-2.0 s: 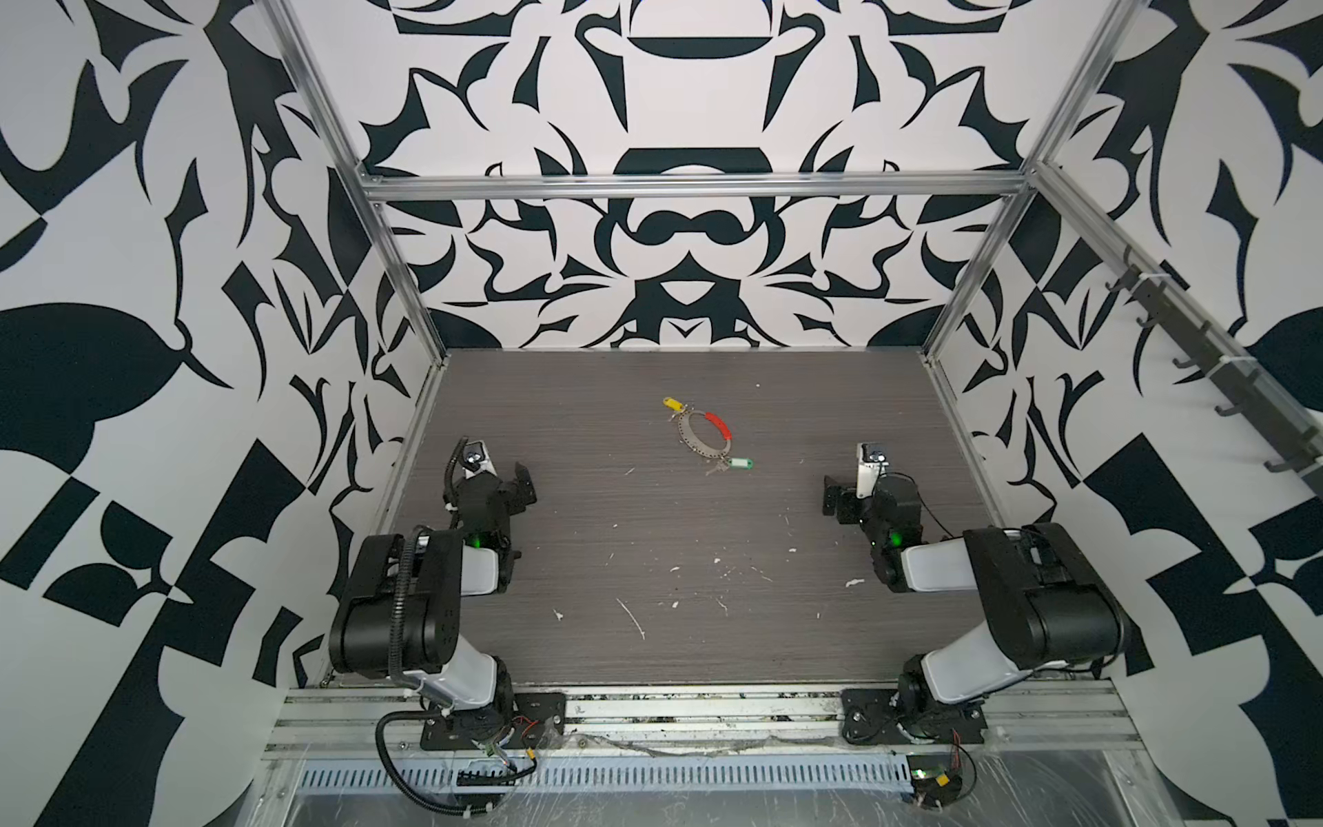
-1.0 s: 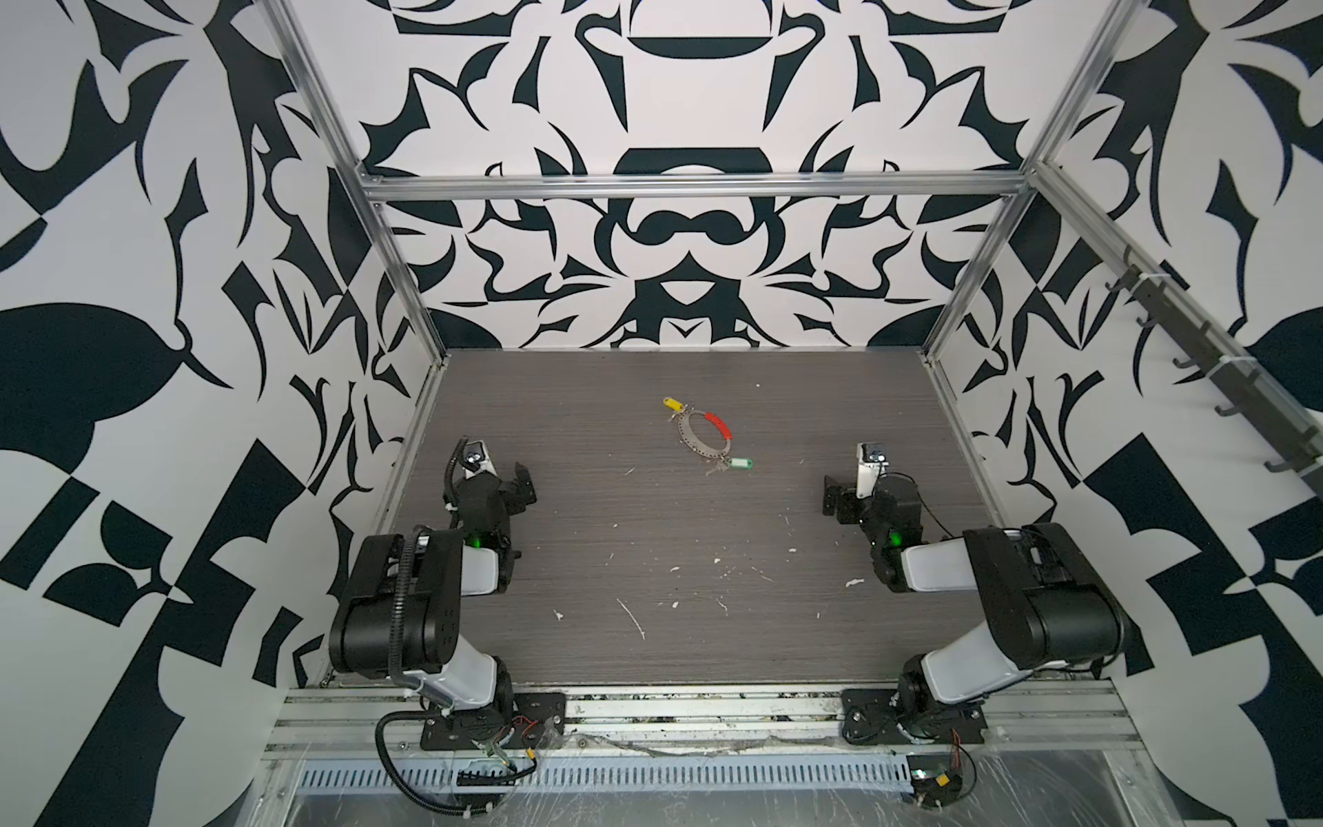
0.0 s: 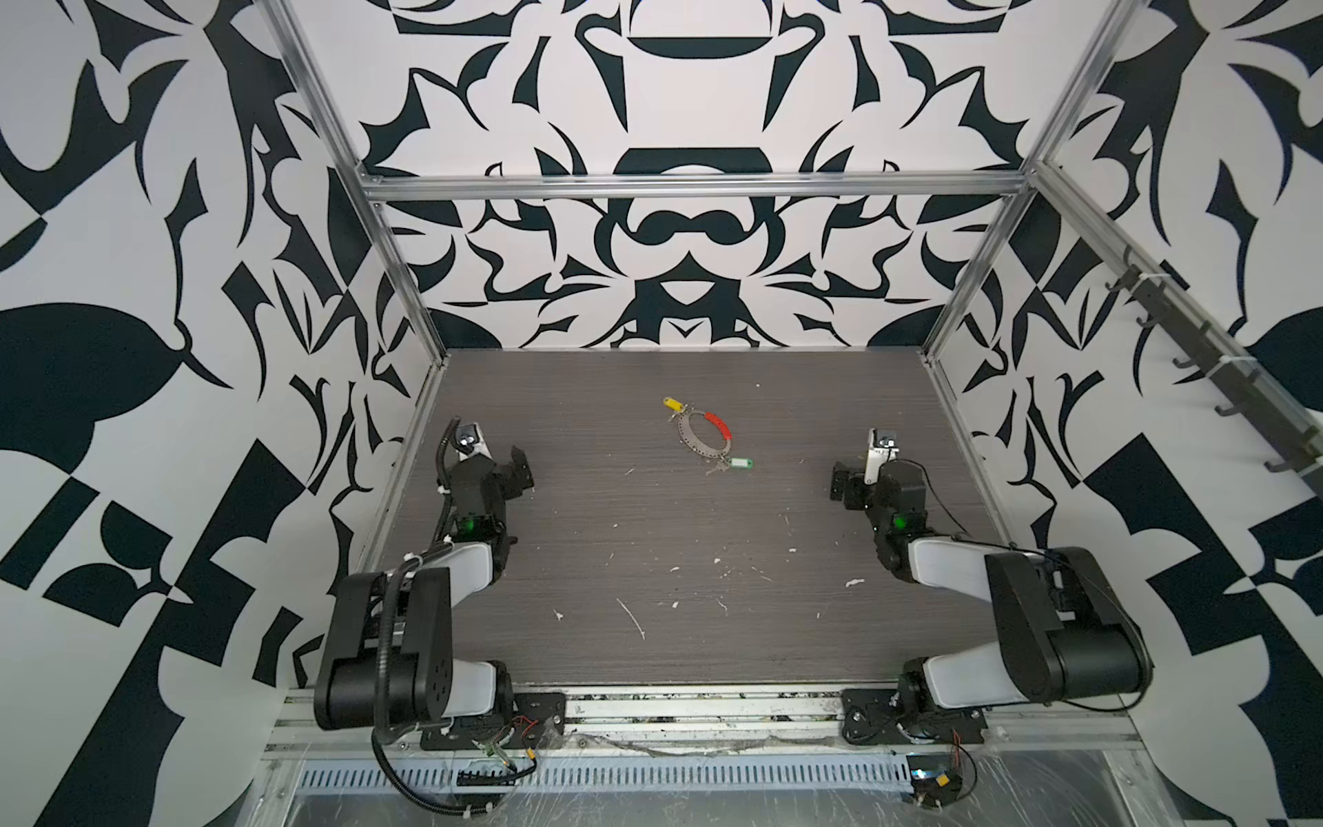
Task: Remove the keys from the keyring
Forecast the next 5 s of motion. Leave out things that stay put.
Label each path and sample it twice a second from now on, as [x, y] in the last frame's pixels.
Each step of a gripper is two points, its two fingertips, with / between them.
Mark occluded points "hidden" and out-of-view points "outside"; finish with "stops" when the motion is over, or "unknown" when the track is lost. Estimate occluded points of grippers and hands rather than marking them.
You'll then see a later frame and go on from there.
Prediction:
metal keyring with red grip and tagged keys: [705, 432] [705, 432] [705, 432] [705, 432] [705, 432] [705, 432] [705, 432] [705, 432] [707, 434] [719, 456] [718, 480]
left gripper: [515, 447]/[521, 453] [473, 416]/[482, 422] [459, 420]/[469, 424] [533, 430]/[540, 434] [563, 450]/[569, 454] [570, 458]/[576, 462] [573, 459]/[579, 463] [573, 459]/[579, 463] [574, 457]/[581, 461] [578, 437]/[584, 441] [616, 429]/[620, 434]
right gripper: [835, 467]/[839, 461] [839, 422]/[848, 416] [823, 428]/[835, 418] [756, 438]/[763, 426] [721, 452]/[722, 438] [714, 458]/[712, 444] [712, 461]/[708, 450] [715, 461]/[711, 454] [717, 464]/[713, 458] [717, 442]/[717, 436] [710, 446]/[710, 440]

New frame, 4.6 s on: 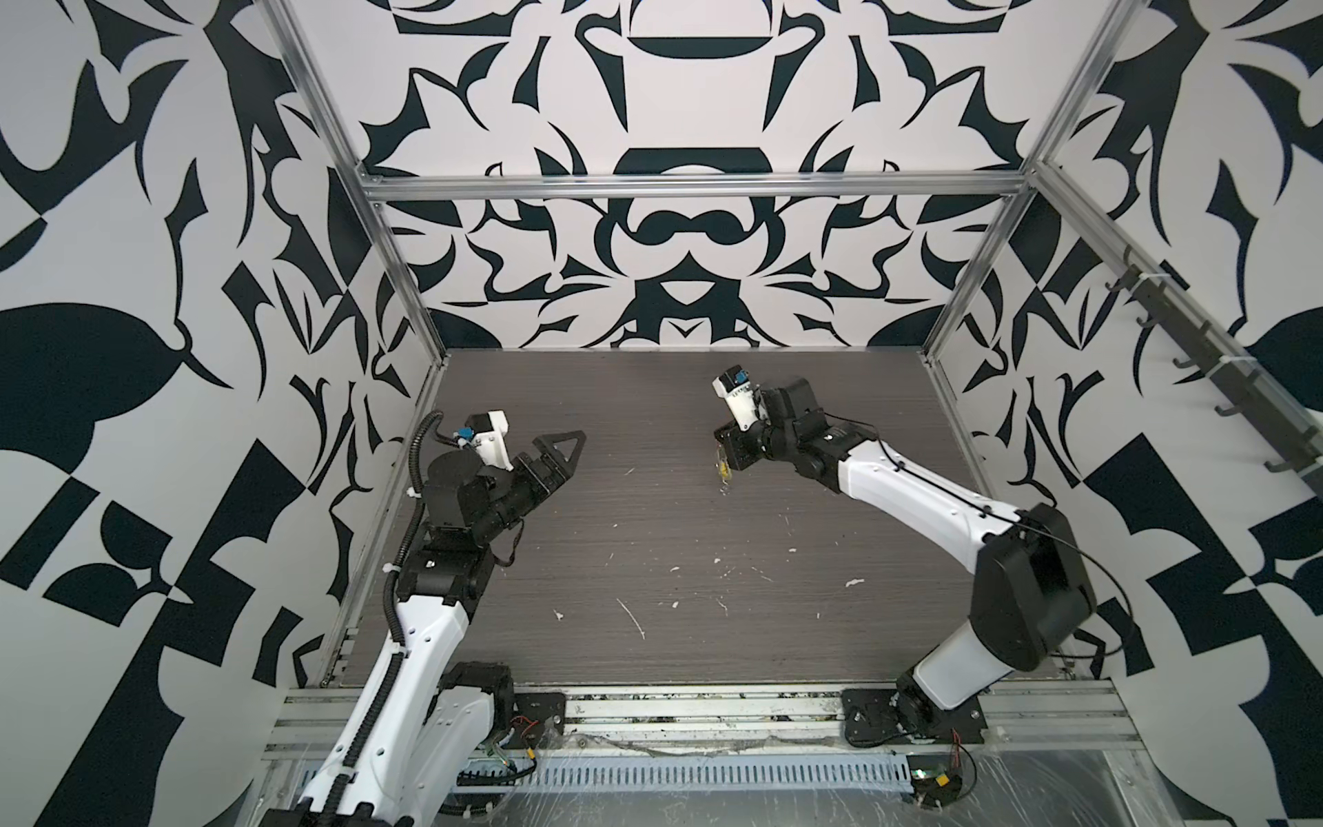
metal keyring with red grip and tagged keys: [724, 465] [716, 486] [709, 496] [705, 491] [707, 487] [704, 483] [709, 477] [716, 479] [719, 465] stops
left gripper: [579, 430]/[585, 434] [629, 429]/[633, 434] [670, 435]/[673, 440] [694, 449]/[696, 453] [699, 452]/[701, 456] [701, 445]/[703, 450] [701, 441]/[703, 446] [701, 439]/[703, 443] [694, 436]/[696, 440] stops

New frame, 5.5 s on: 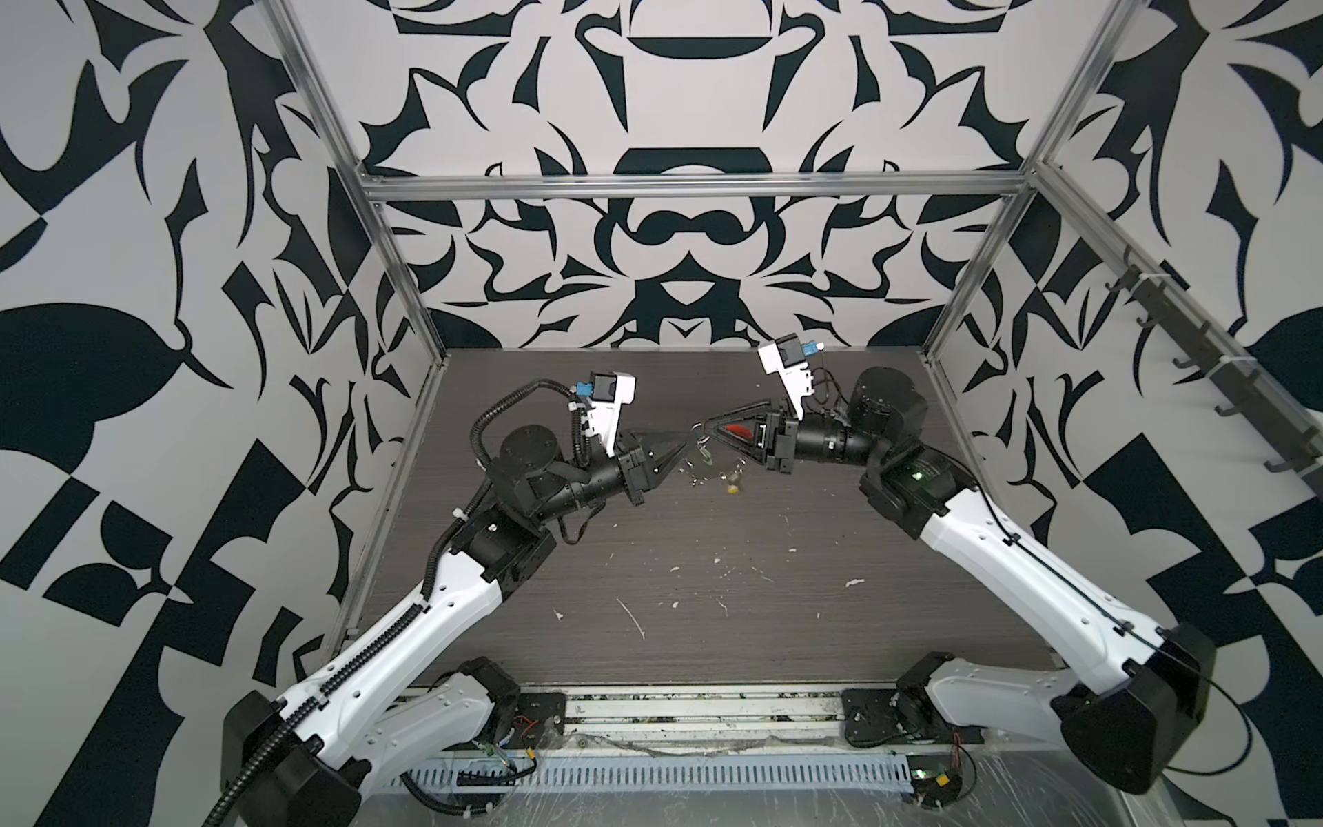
metal keyring with red grip and tagged keys: [717, 455] [713, 467] [712, 480] [717, 496] [691, 516] [707, 502] [710, 516] [702, 496] [697, 476] stops
left gripper: [692, 432]/[695, 436] [694, 434]/[696, 442] [695, 440]/[697, 450] [697, 456]/[699, 466] [706, 467]/[708, 474] [711, 463]/[713, 469] [711, 464]/[712, 468] [705, 458]/[706, 462] [694, 445]/[696, 449] [690, 430]/[692, 434] [692, 426]/[694, 430]
right gripper: [707, 428]/[705, 422] [708, 437]/[707, 432] [710, 446]/[710, 442] [716, 454]/[716, 450] [718, 462]/[718, 458] [719, 465]/[719, 461] [718, 464]/[718, 460] [718, 456]/[719, 448] [719, 441]/[720, 426] [716, 432]/[716, 417] [712, 427]/[713, 416]

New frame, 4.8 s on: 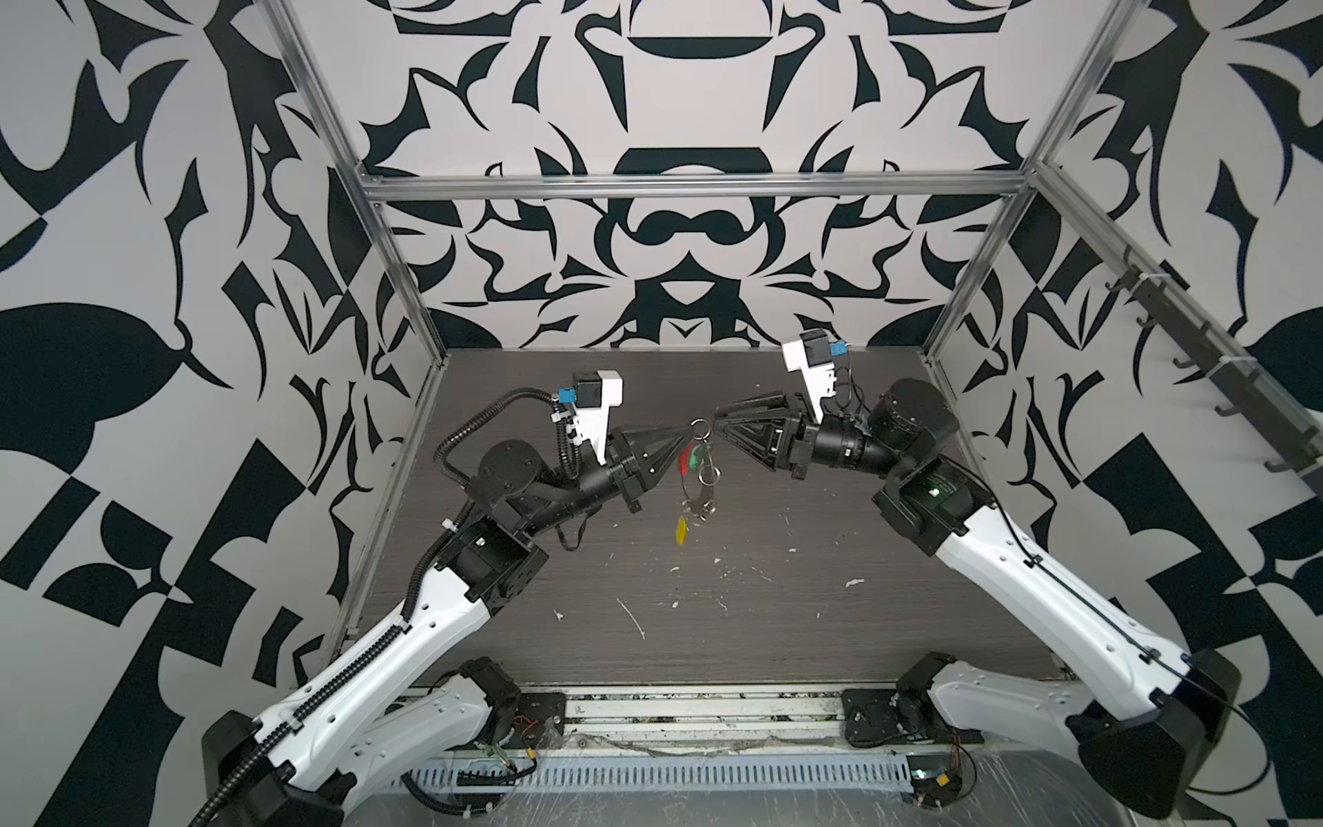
metal keyring with red grip and tagged keys: [699, 482] [703, 483] [707, 484] [713, 496] [718, 508] [703, 498] [695, 482] [701, 453] [692, 471] stops
left gripper: [690, 426]/[692, 430] [694, 426]/[696, 431] [697, 426]/[699, 432] [702, 441]/[704, 448] [708, 455]/[710, 463] [705, 455]/[707, 459] [692, 428]/[695, 432] stops
right gripper: [713, 426]/[715, 413] [709, 428]/[710, 419] [705, 430]/[705, 424] [709, 445]/[709, 439] [713, 459]/[713, 453] [721, 461]/[724, 445] [736, 438]/[750, 420] [713, 451]/[728, 426] [702, 456]/[720, 433] [700, 454]/[711, 440] [699, 454]/[704, 446]

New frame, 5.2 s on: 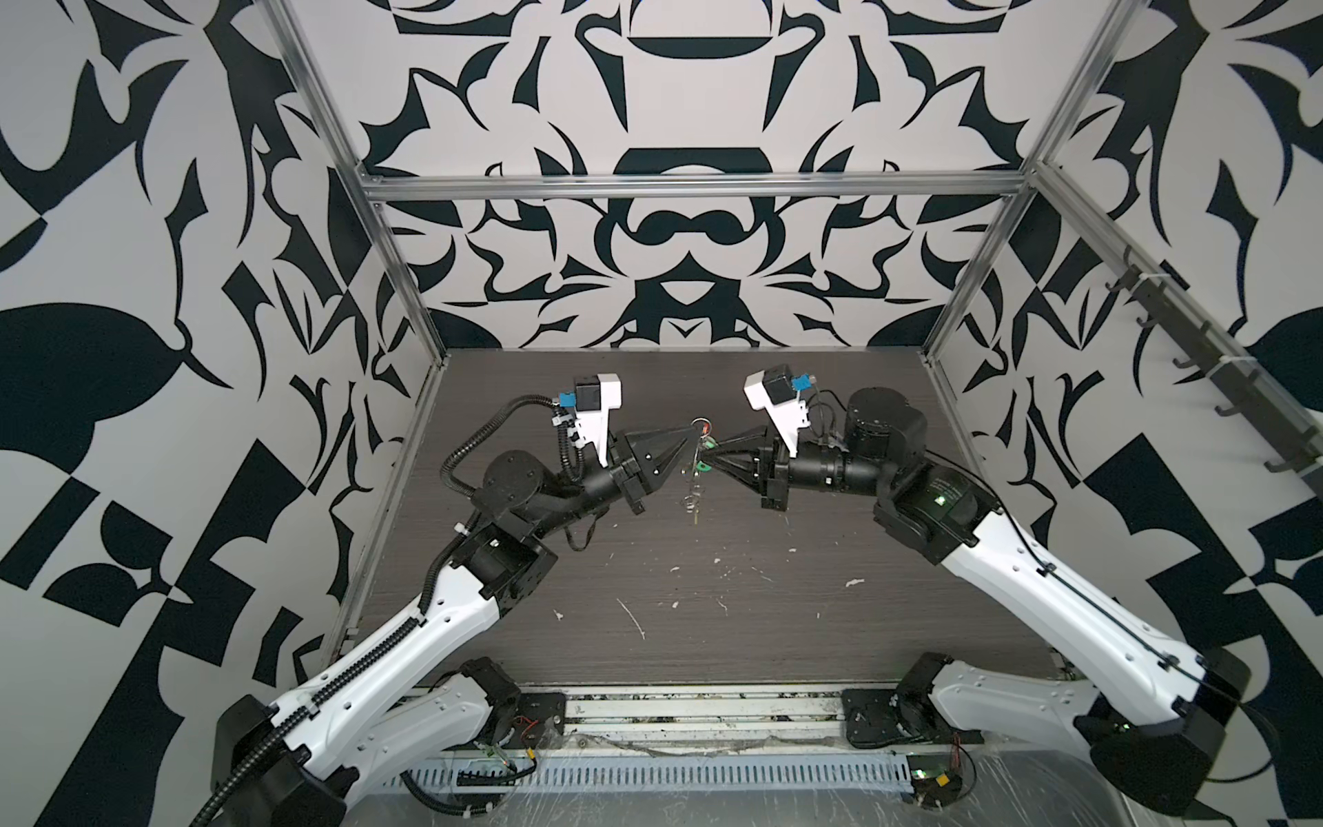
metal keyring with red grip and tagged keys: [697, 469] [698, 476] [706, 483] [711, 496] [711, 505] [702, 488] [698, 491] [691, 488] [685, 483] [678, 478] [664, 486]
left gripper: [692, 426]/[695, 430] [691, 436]/[693, 440] [700, 450]/[702, 454] [710, 457]/[712, 461] [716, 458]/[718, 462] [710, 456]/[712, 460] [701, 462]/[703, 466] [690, 458]/[693, 463] [679, 452]/[682, 457] [668, 447]/[672, 451] [661, 448]/[666, 455]
right gripper: [699, 455]/[703, 449] [714, 457]/[716, 451] [721, 455]/[723, 449] [718, 452]/[722, 443] [709, 447]/[716, 434] [696, 441]/[707, 422] [674, 430]/[690, 406] [670, 433]/[683, 413] [671, 440]/[678, 426] [672, 447]/[674, 438] [673, 452]/[674, 445]

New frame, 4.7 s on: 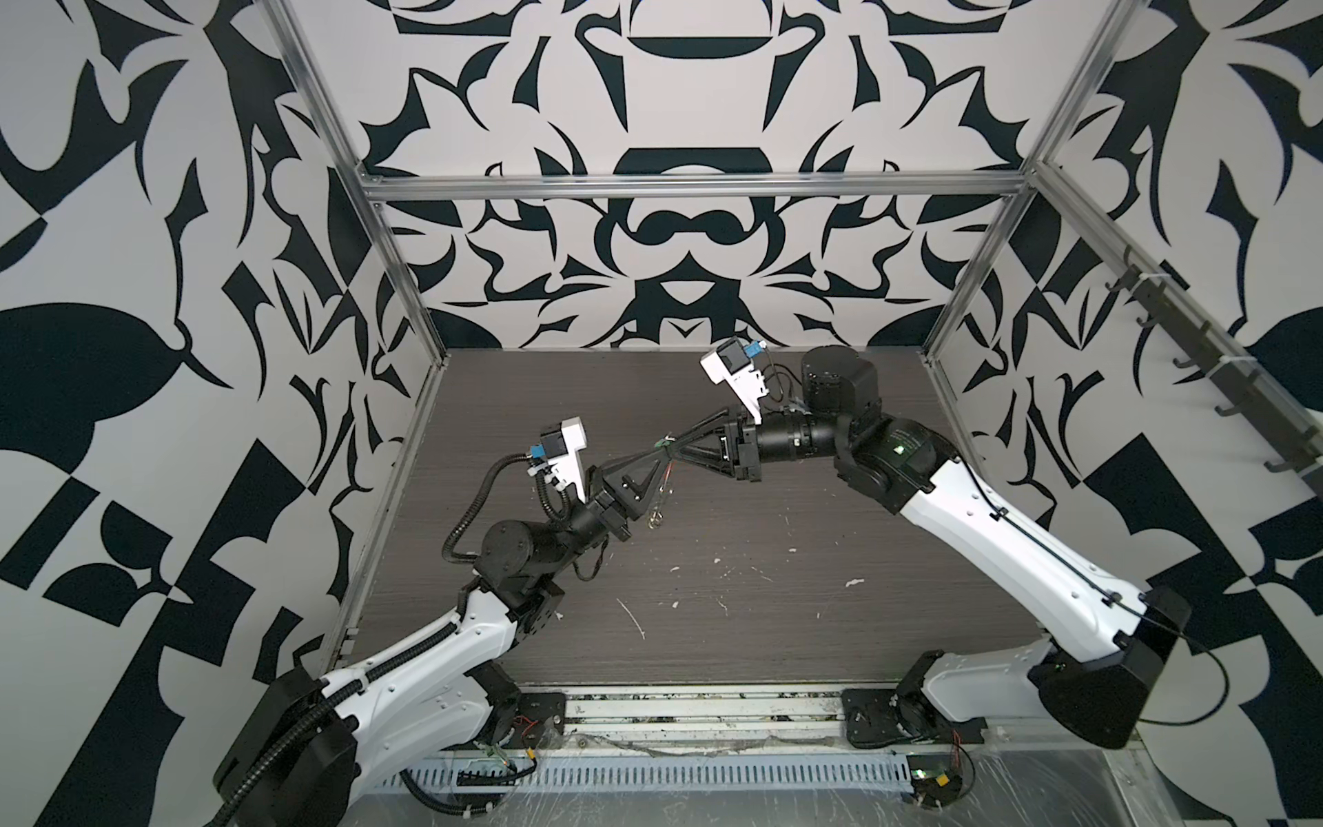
metal keyring with red grip and tagged keys: [661, 484] [666, 488] [690, 503] [718, 520] [715, 522] [722, 519] [725, 513] [723, 506] [722, 498] [728, 501] [713, 529]
left gripper: [666, 447]/[670, 453] [658, 449]/[664, 457] [659, 453]/[671, 464] [674, 462]/[692, 477] [695, 476]/[712, 497] [705, 482]/[719, 502] [706, 484]/[712, 494] [697, 488]/[704, 497] [684, 491]/[700, 508] [677, 491]/[700, 515] [697, 482]/[721, 509]
right gripper: [668, 451]/[670, 442] [676, 453]/[677, 446] [695, 469]/[695, 463] [715, 488]/[715, 482] [718, 490]/[718, 483] [717, 490]/[717, 484] [716, 483]/[716, 476] [720, 473]/[720, 468] [726, 467]/[726, 462] [729, 470]/[729, 466] [728, 494]/[728, 488]

